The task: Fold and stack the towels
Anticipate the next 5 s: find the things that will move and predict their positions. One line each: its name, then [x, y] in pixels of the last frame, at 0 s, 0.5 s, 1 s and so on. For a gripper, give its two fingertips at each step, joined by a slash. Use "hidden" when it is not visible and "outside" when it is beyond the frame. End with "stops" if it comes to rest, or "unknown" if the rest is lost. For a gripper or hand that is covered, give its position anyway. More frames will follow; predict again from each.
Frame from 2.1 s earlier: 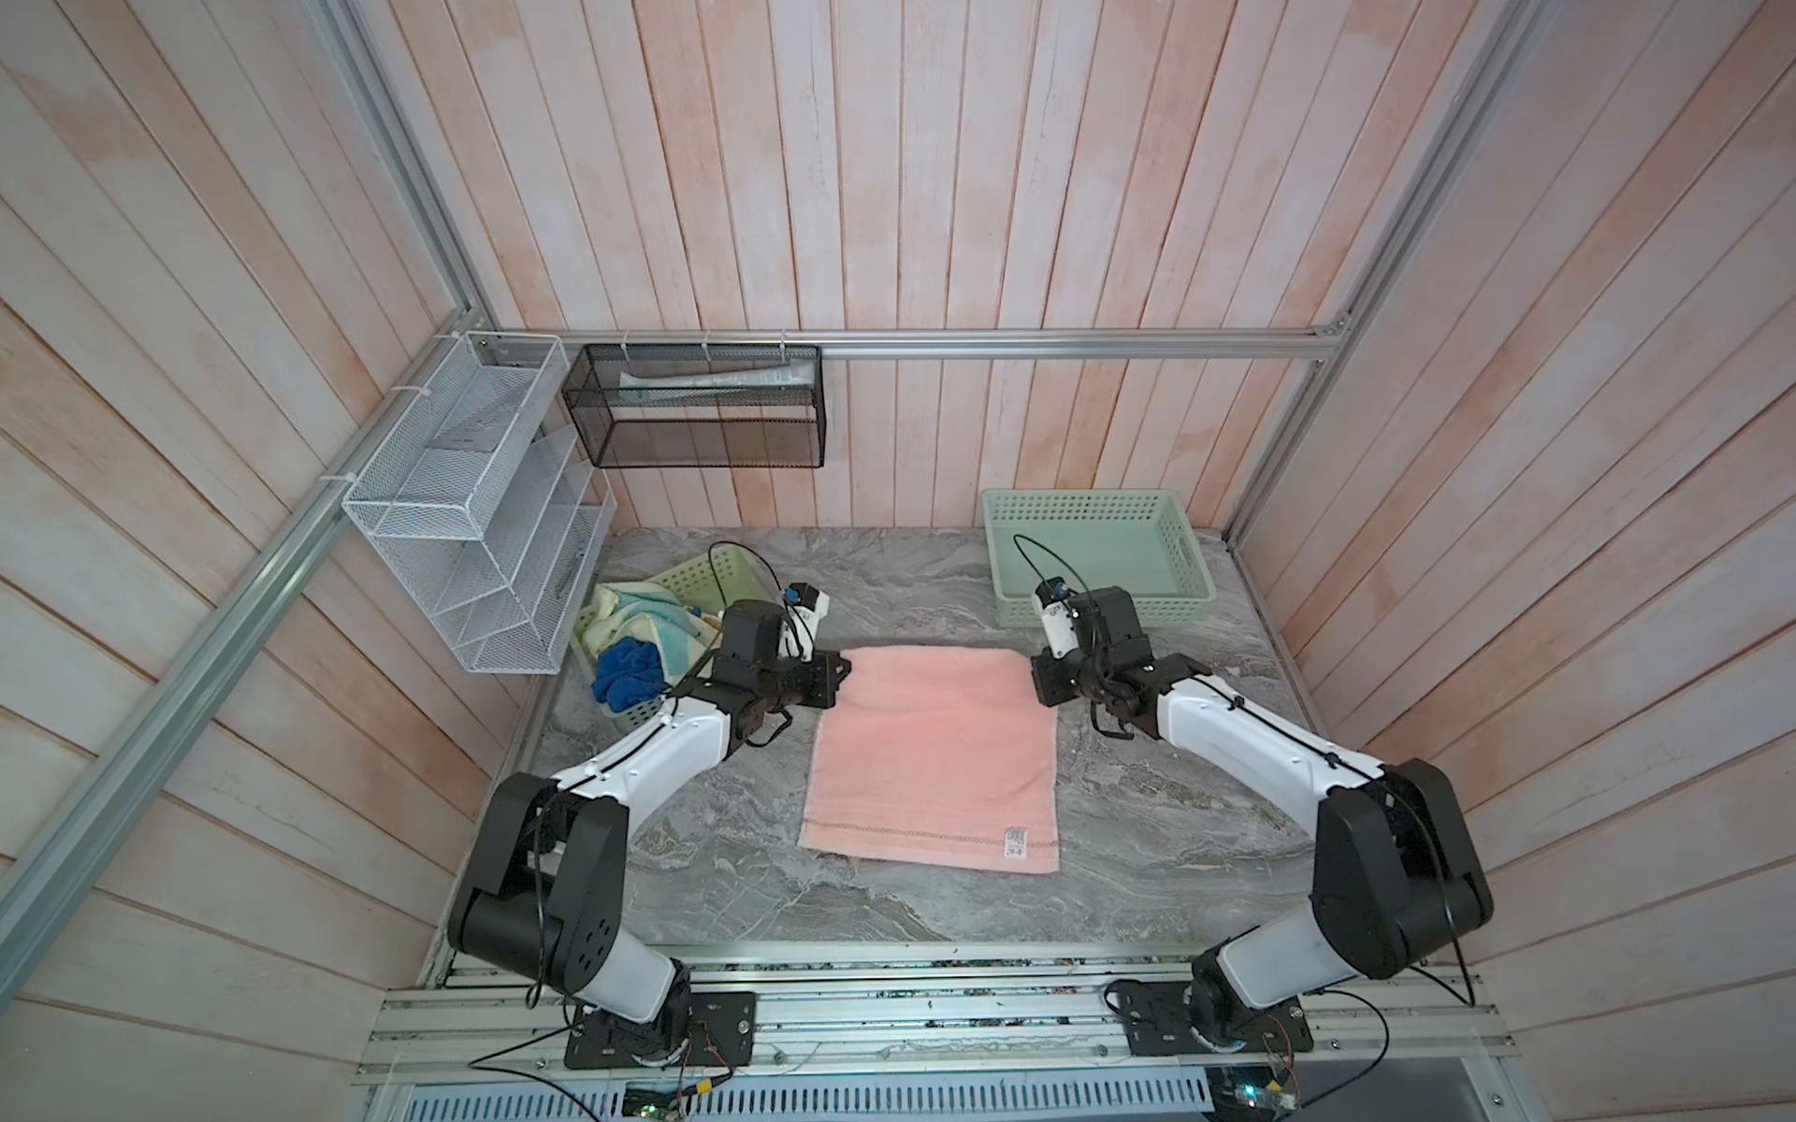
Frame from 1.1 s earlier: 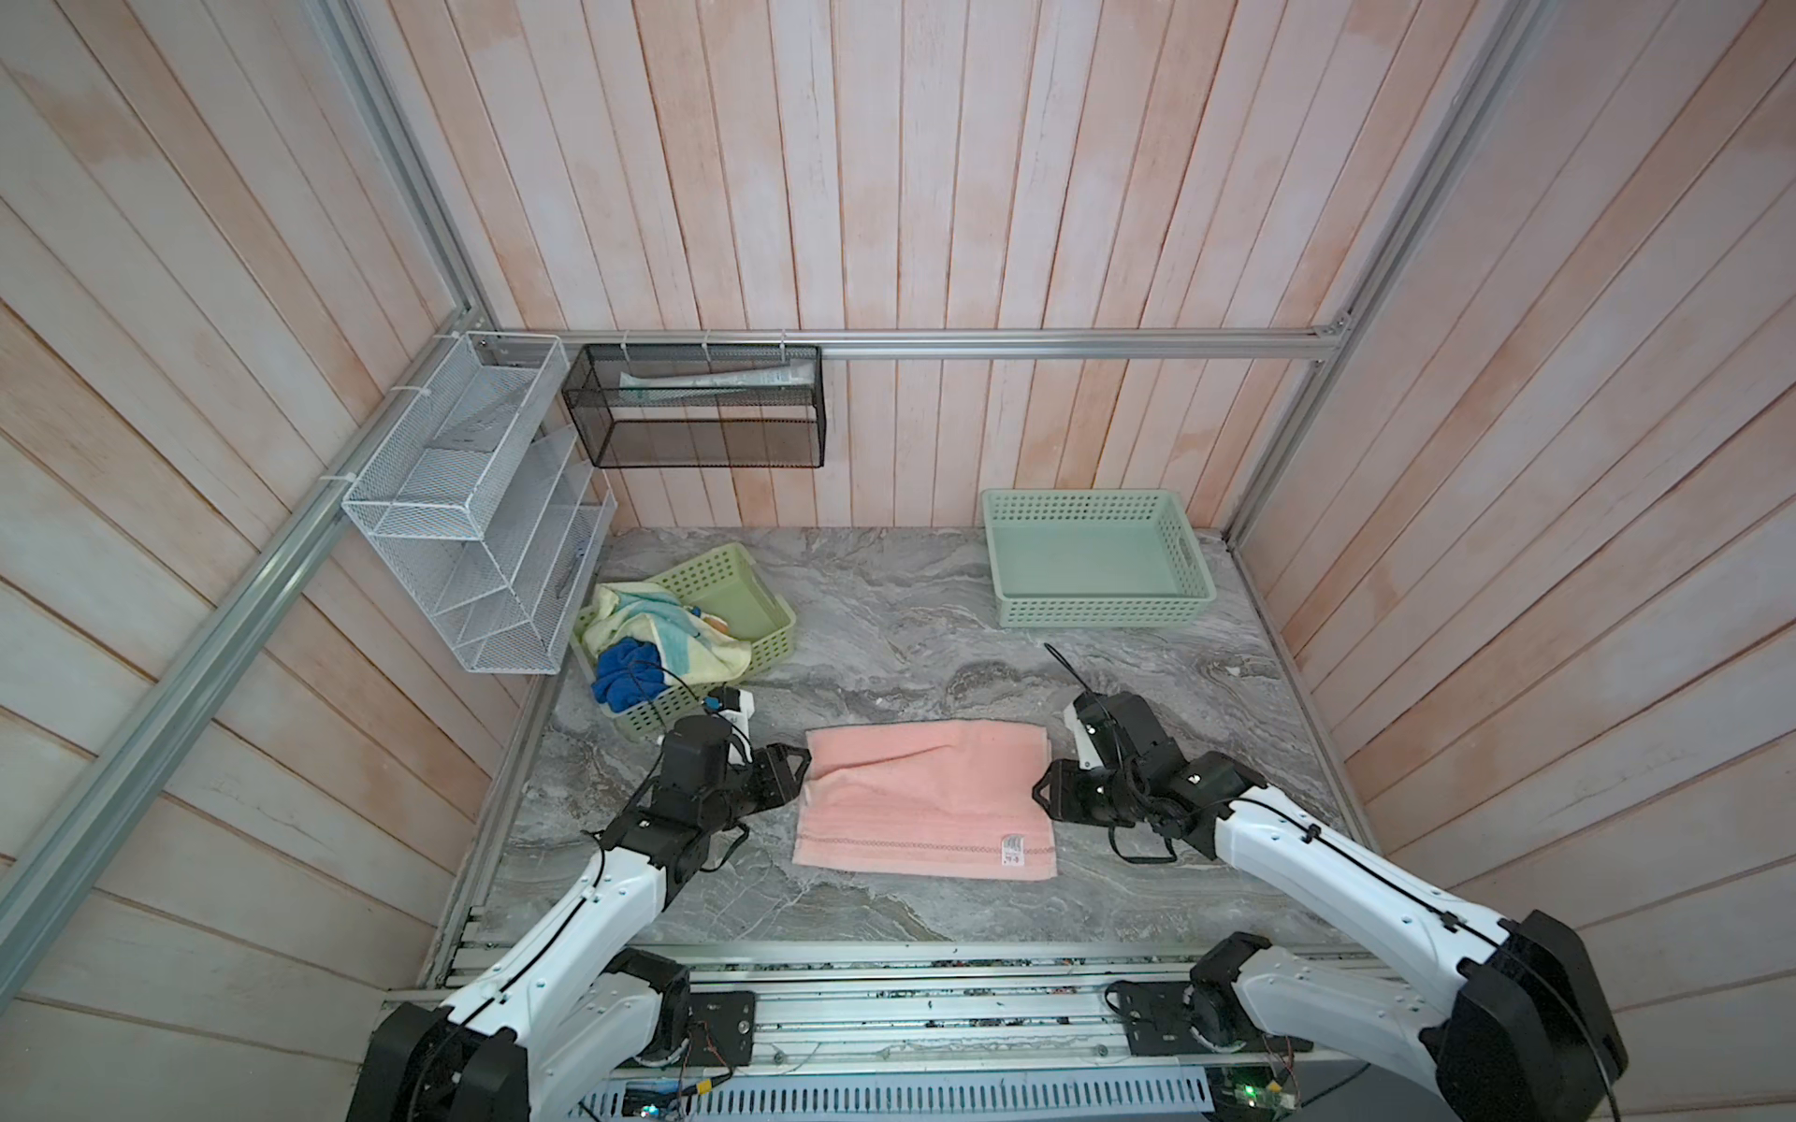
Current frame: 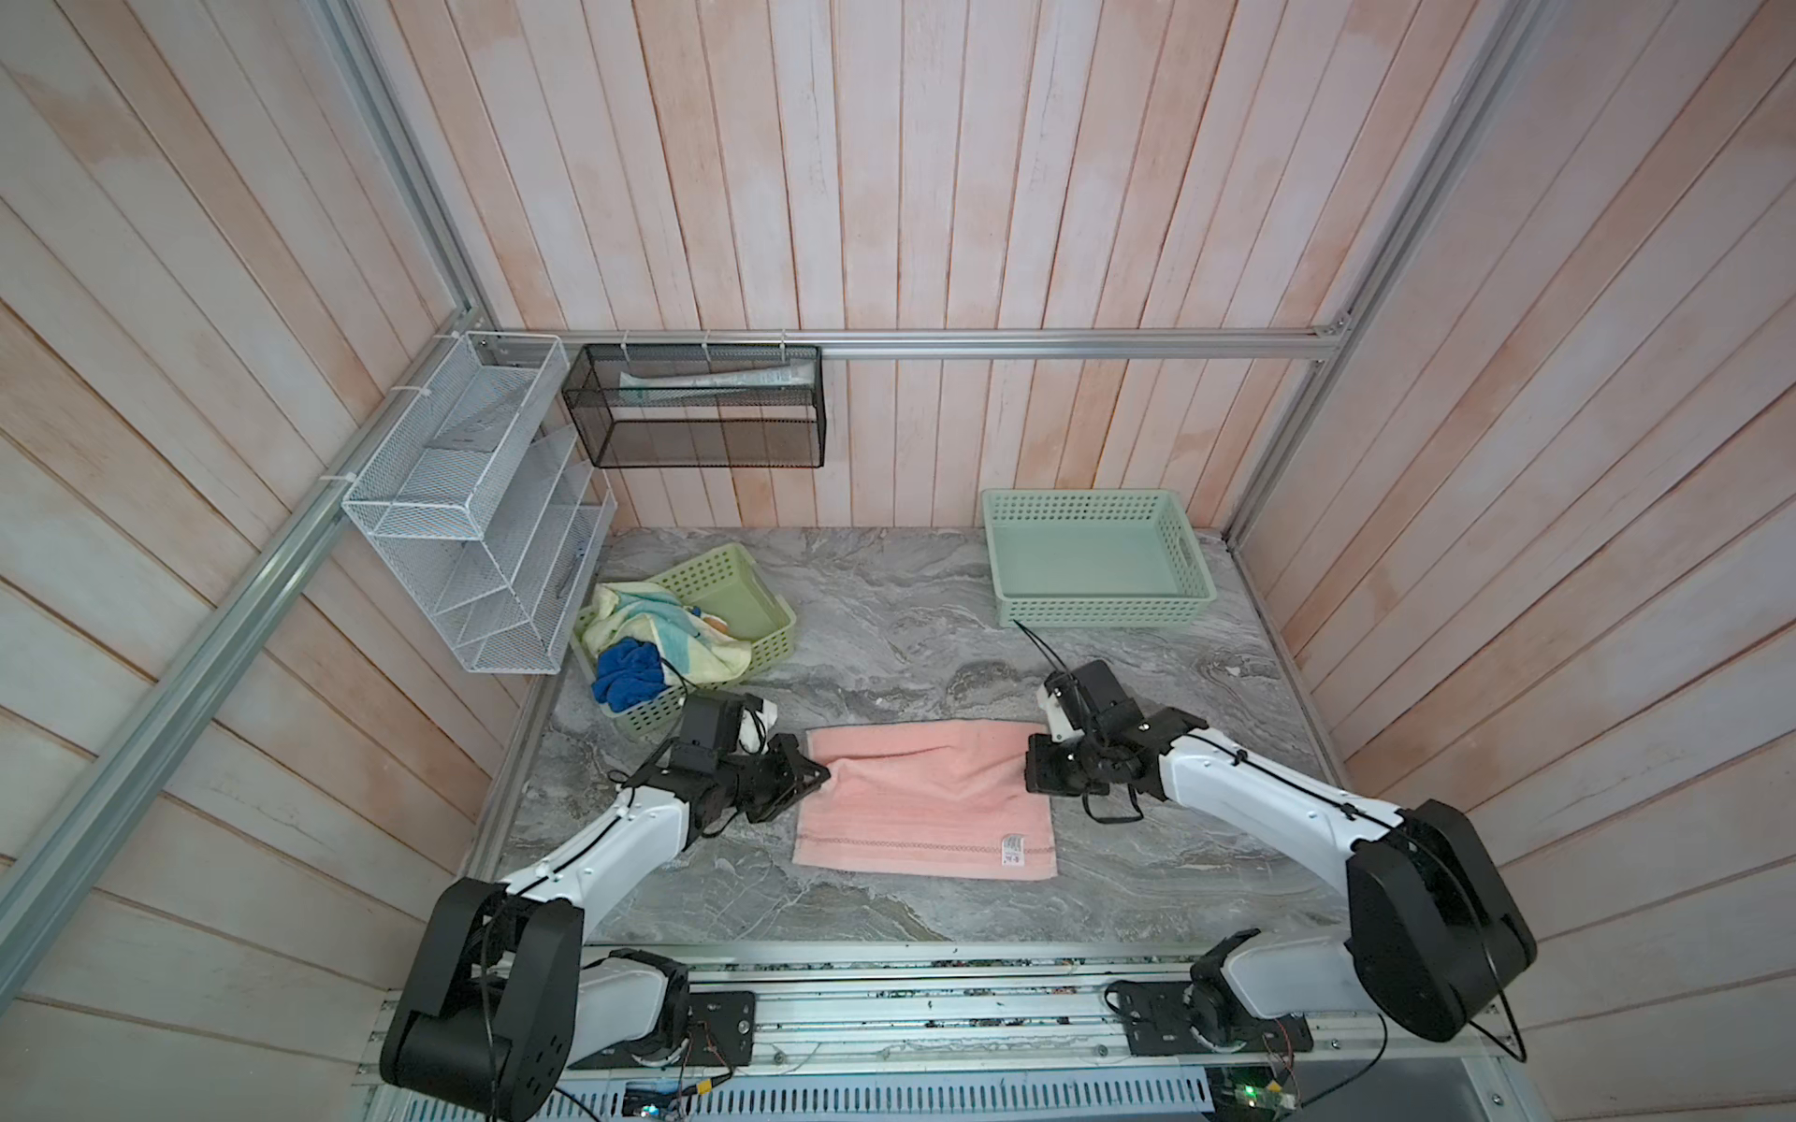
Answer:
pink towel: [926, 799] [928, 771] [925, 769] [922, 793] [921, 798] [923, 805] [923, 805] [923, 805] [923, 805] [920, 804] [922, 761]
left gripper: [828, 769]/[828, 777] [823, 673]/[826, 679] [819, 674]/[821, 681] [807, 744]/[807, 752] [799, 786]/[797, 794] [797, 811]/[777, 836] [817, 780]/[808, 797] [808, 825]/[808, 841] [854, 790]/[856, 811] [893, 785]/[896, 804] [892, 771]/[895, 791]
right gripper: [1027, 769]/[1027, 777] [1050, 683]/[1050, 692] [1043, 714]/[1043, 723] [1032, 794]/[1033, 802] [1031, 809]/[1035, 818] [1036, 839]/[1050, 853] [1033, 802]/[1041, 816] [1036, 841]/[1044, 856] [1026, 809]/[1033, 821] [1014, 794]/[1018, 804] [1002, 724]/[1005, 733]

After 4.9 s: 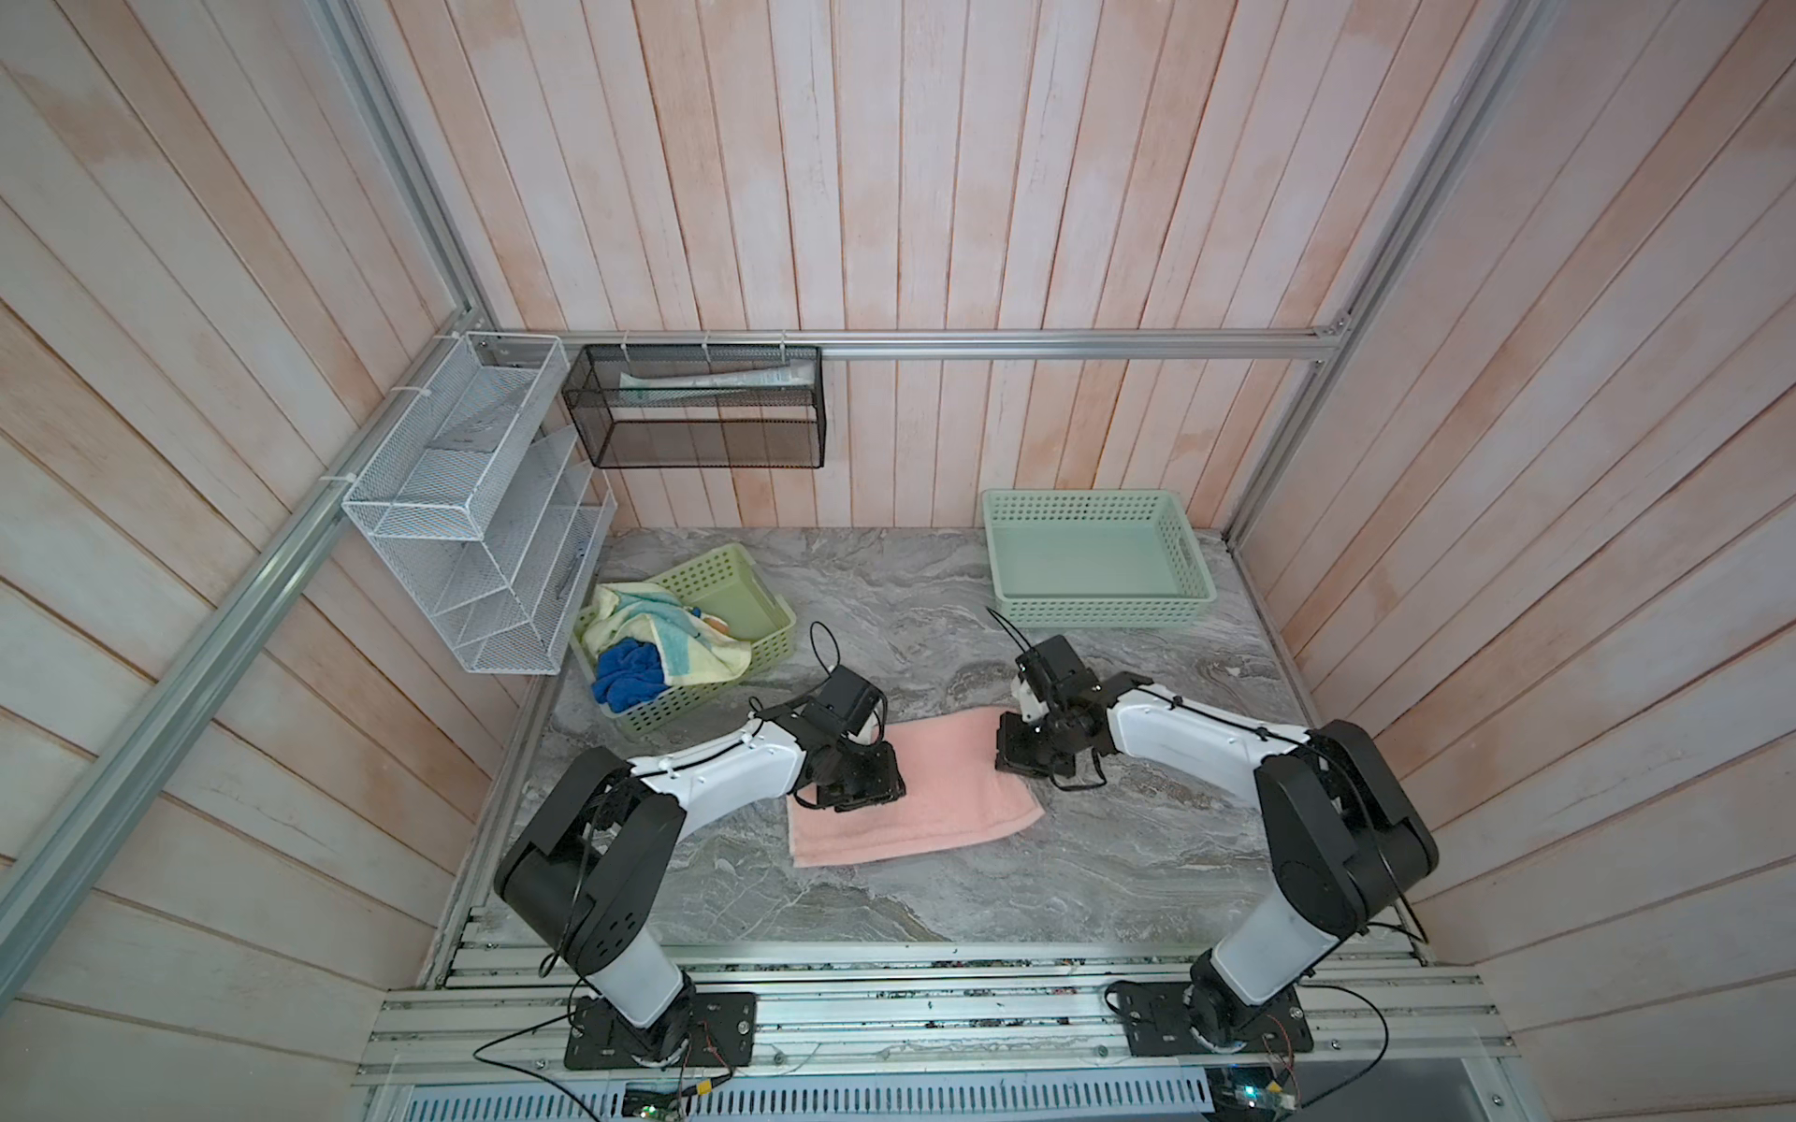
pink towel: [912, 791] [962, 641] [970, 623] [943, 691] [978, 617] [997, 620] [1028, 643] [1051, 661] [1062, 668] stops
mint green basket: [1094, 558] [1094, 558] [1090, 583] [1066, 650] stops
left gripper: [898, 777]/[901, 797] [868, 749]/[871, 769] [858, 736]/[861, 755] [863, 712]/[864, 732] [862, 684]/[862, 704] [861, 676]/[861, 696] [856, 676]/[856, 696] [854, 679]/[854, 699] [856, 687]/[856, 707] [859, 693]/[859, 712] [903, 695]/[905, 712]
right gripper: [996, 757]/[999, 766] [1026, 591]/[1027, 599] [1019, 592]/[1019, 600] [993, 641]/[995, 650] [1003, 565]/[1006, 573] [1050, 575]/[1053, 583] [1074, 594]/[1077, 603] [1095, 620]/[1100, 629] [1114, 623]/[1121, 637] [1041, 614]/[1050, 631] [1001, 634]/[1008, 649]

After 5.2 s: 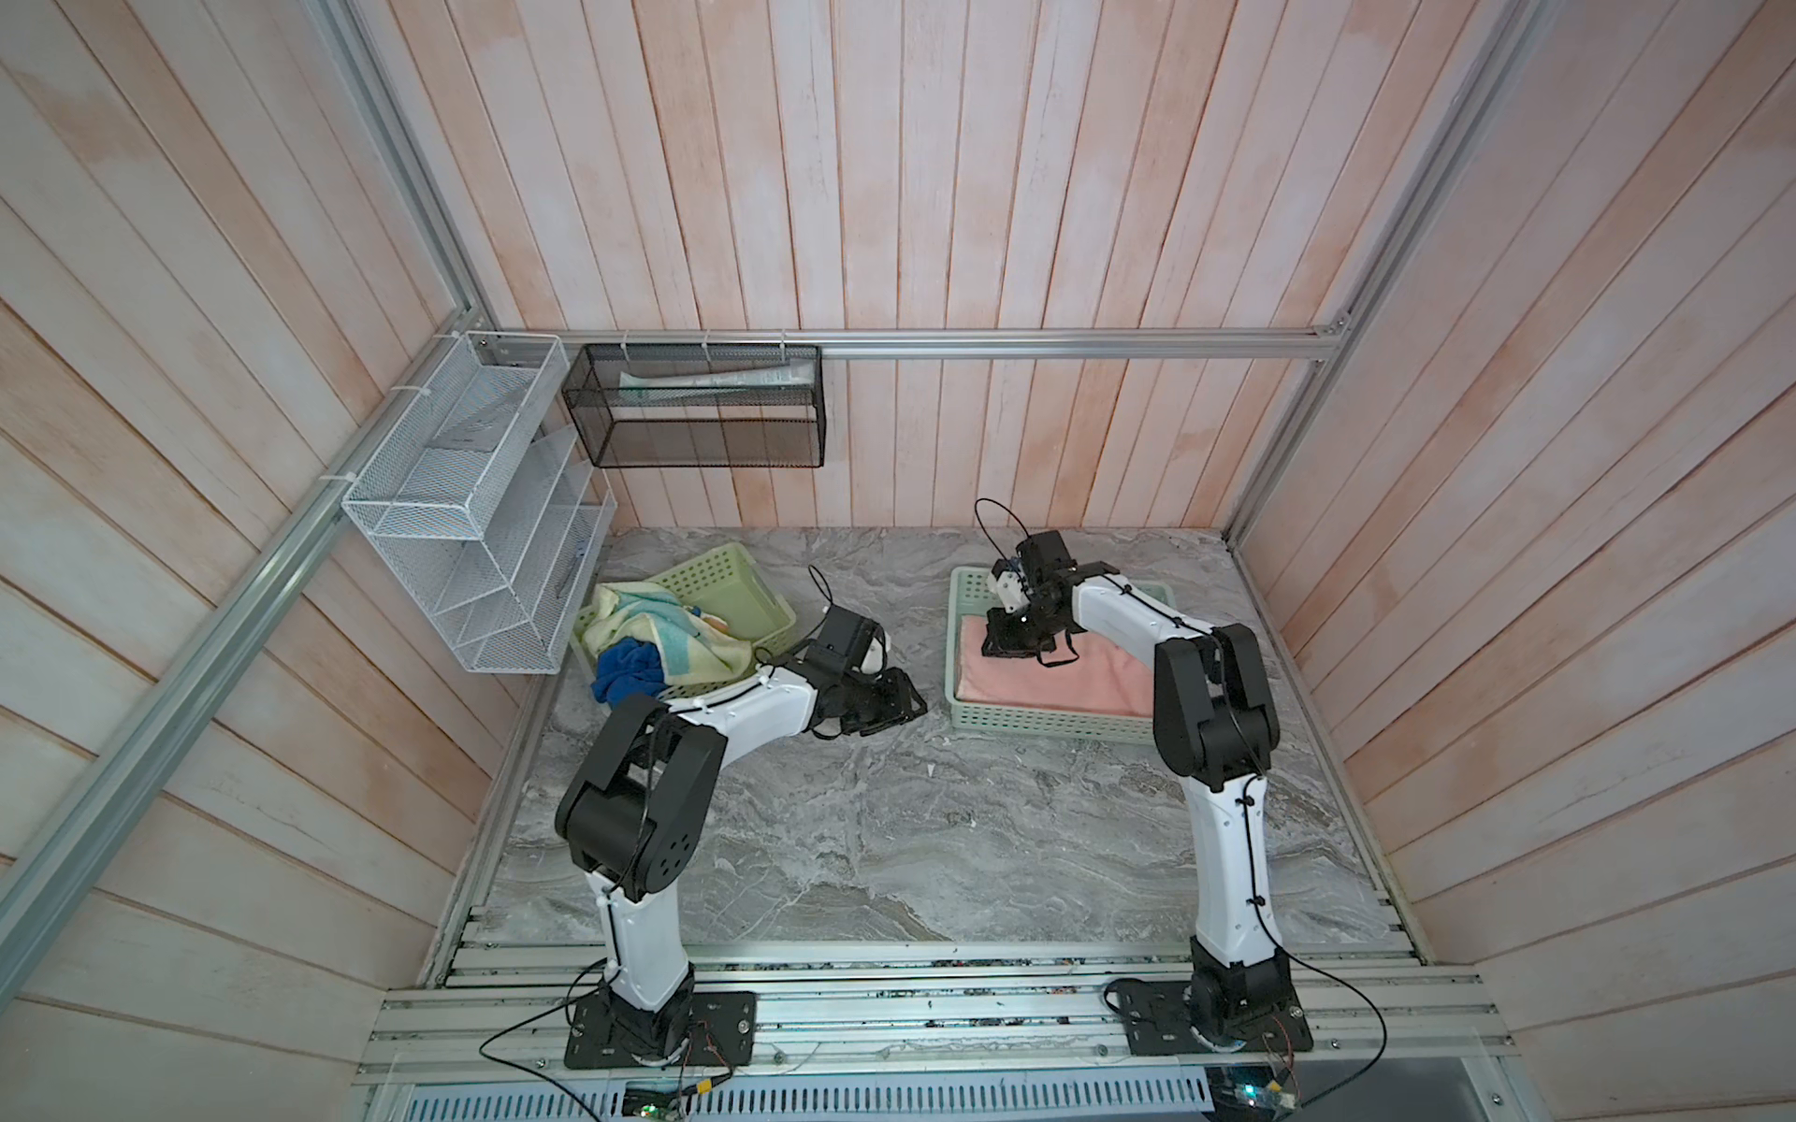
pink towel: [1066, 668] [1066, 656] [1064, 651] [1064, 648] [1063, 644] [1058, 589] stops
teal and yellow towel: [662, 631] [662, 631] [662, 631] [662, 631] [677, 632] [654, 525] [848, 569] [882, 718] [895, 777] stops
mint green basket: [1069, 656] [1069, 645] [1069, 642] [1069, 640] [1069, 636] [1064, 581] stops
left gripper: [920, 696]/[923, 712] [938, 676]/[938, 693] [819, 592]/[822, 611] [685, 623]/[699, 611] [686, 617]/[702, 606] [662, 443]/[668, 449] [777, 412]/[783, 421] [813, 595]/[815, 607] [828, 689]/[828, 703] stops
right gripper: [985, 642]/[991, 656] [967, 625]/[973, 640] [1002, 583]/[1010, 600] [1002, 752]/[1016, 774] [1017, 722]/[1025, 739] [1027, 614]/[1036, 637] [1038, 583]/[1058, 611] [984, 686]/[1002, 706] [936, 732]/[952, 748] [915, 725]/[930, 745] [915, 706]/[927, 728]

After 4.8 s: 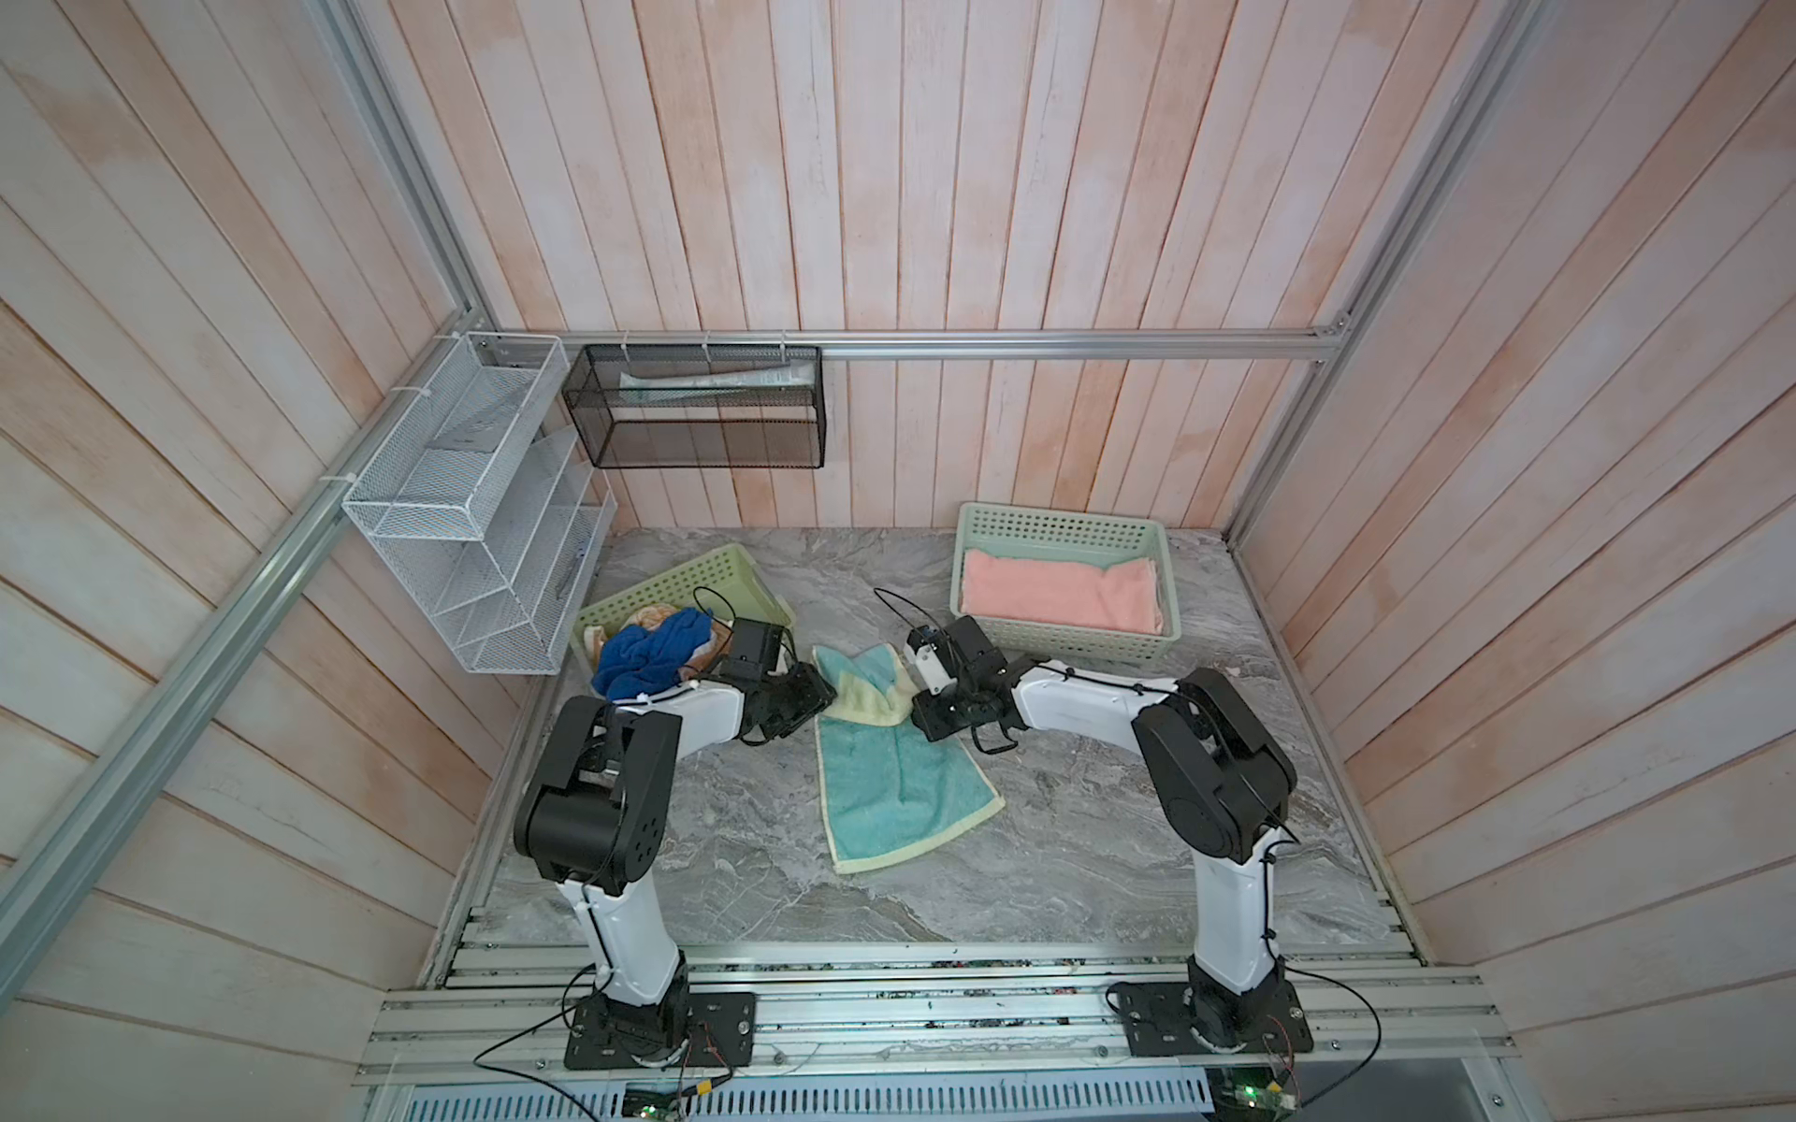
teal and yellow towel: [895, 766] [898, 760] [915, 771] [915, 771] [913, 769] [912, 766] [912, 763] [909, 760] [906, 757] [909, 698] [892, 651]
left gripper: [834, 690]/[834, 698] [811, 676]/[811, 693] [836, 673]/[834, 687] [873, 702]/[863, 724] [881, 697]/[866, 722] [887, 690]/[867, 718] [895, 693]/[881, 721] [892, 687]/[890, 701] [859, 623]/[859, 631] [839, 553]/[842, 561] [817, 561]/[819, 569]
right gripper: [912, 715]/[926, 738] [920, 693]/[929, 712] [951, 715]/[960, 738] [962, 752]/[970, 775] [960, 753]/[968, 774] [957, 752]/[965, 771] [954, 749]/[962, 769] [951, 749]/[960, 766] [954, 682]/[957, 690] [976, 589]/[976, 597] [1005, 609]/[1005, 617]

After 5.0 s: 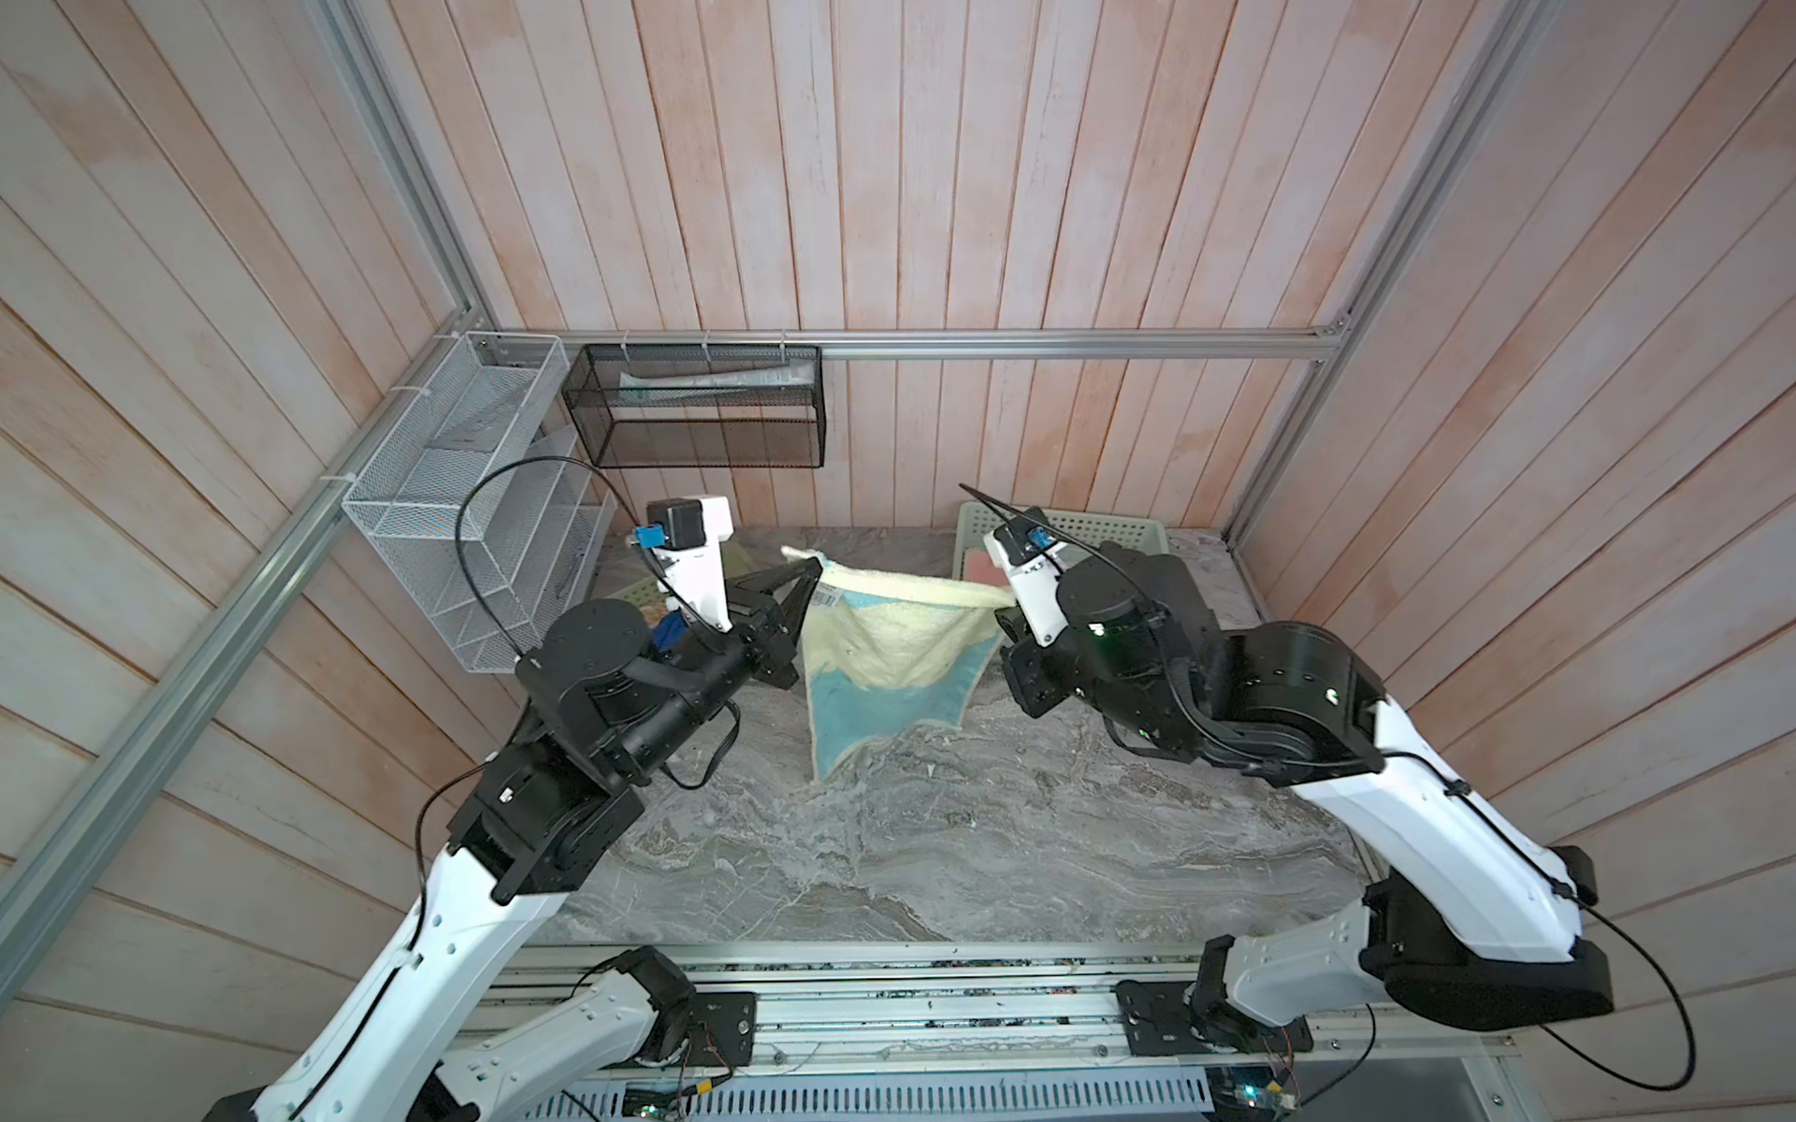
teal and yellow towel: [892, 651] [873, 696] [883, 711] [890, 726] [892, 741] stops
left gripper: [817, 561]/[819, 569] [797, 547]/[800, 555] [804, 587]/[807, 596] [811, 644]/[813, 652] [818, 727]/[818, 733] [816, 776]/[816, 783] [814, 805]/[814, 813] [816, 798]/[816, 807] [819, 785]/[819, 794] stops
right gripper: [1005, 609]/[1005, 617] [985, 581]/[985, 589] [941, 596]/[943, 605] [918, 635]/[921, 643] [927, 707]/[930, 715] [954, 741]/[961, 757] [981, 744]/[994, 773] [960, 759]/[968, 775] stops

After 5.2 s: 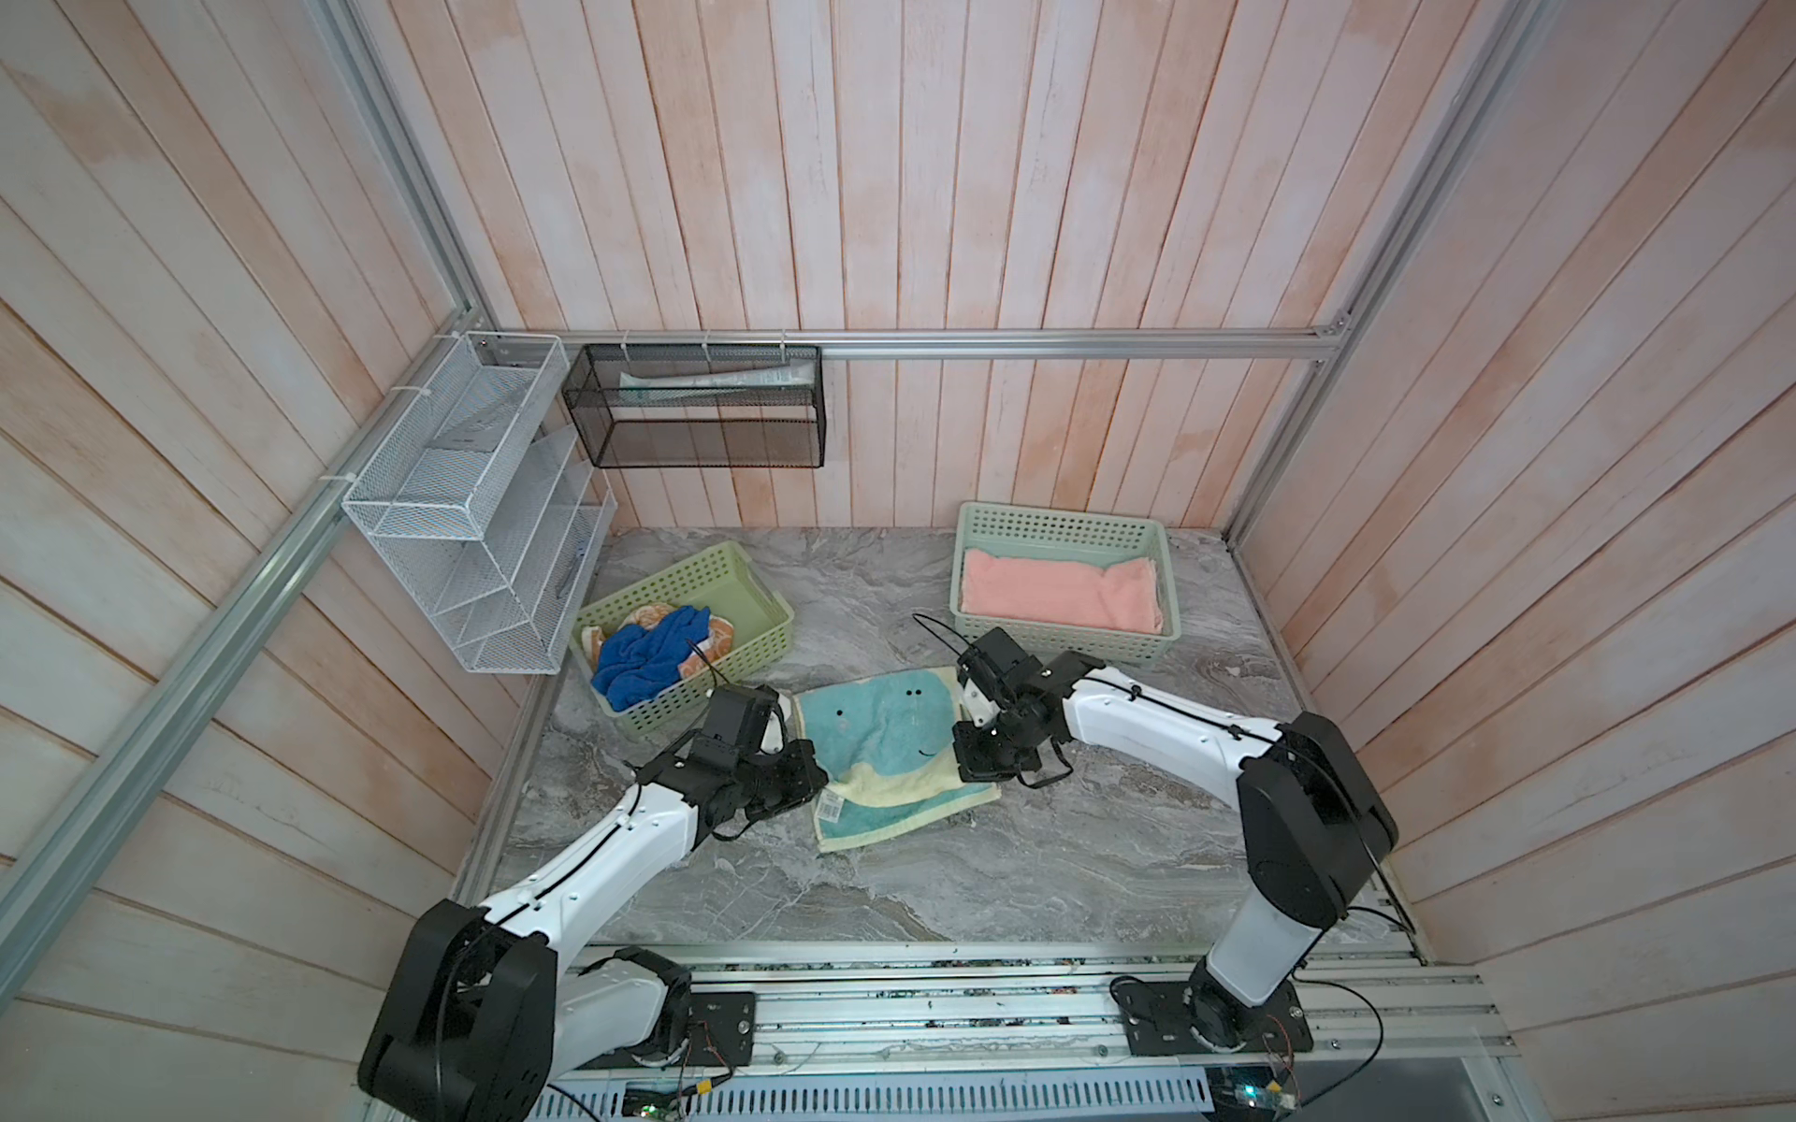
teal and yellow towel: [895, 757] [901, 763] [903, 765] [910, 776] [914, 784] [915, 790] [915, 794] [915, 794] [915, 793] [915, 789] [906, 769]
left gripper: [825, 774]/[825, 783] [839, 788]/[839, 797] [840, 791]/[840, 799] [846, 799]/[846, 807] [852, 783]/[852, 791] [846, 825]/[846, 833] [845, 826]/[845, 836] [832, 752]/[832, 771] [826, 708]/[826, 724] [832, 702]/[832, 712] [834, 676]/[834, 684]
right gripper: [957, 766]/[960, 774] [957, 786]/[960, 794] [966, 789]/[969, 798] [991, 790]/[993, 799] [991, 772]/[993, 781] [1006, 818]/[1009, 826] [1001, 829]/[1007, 839] [992, 749]/[1003, 764] [976, 717]/[987, 730] [976, 711]/[981, 720] [979, 696]/[982, 704]

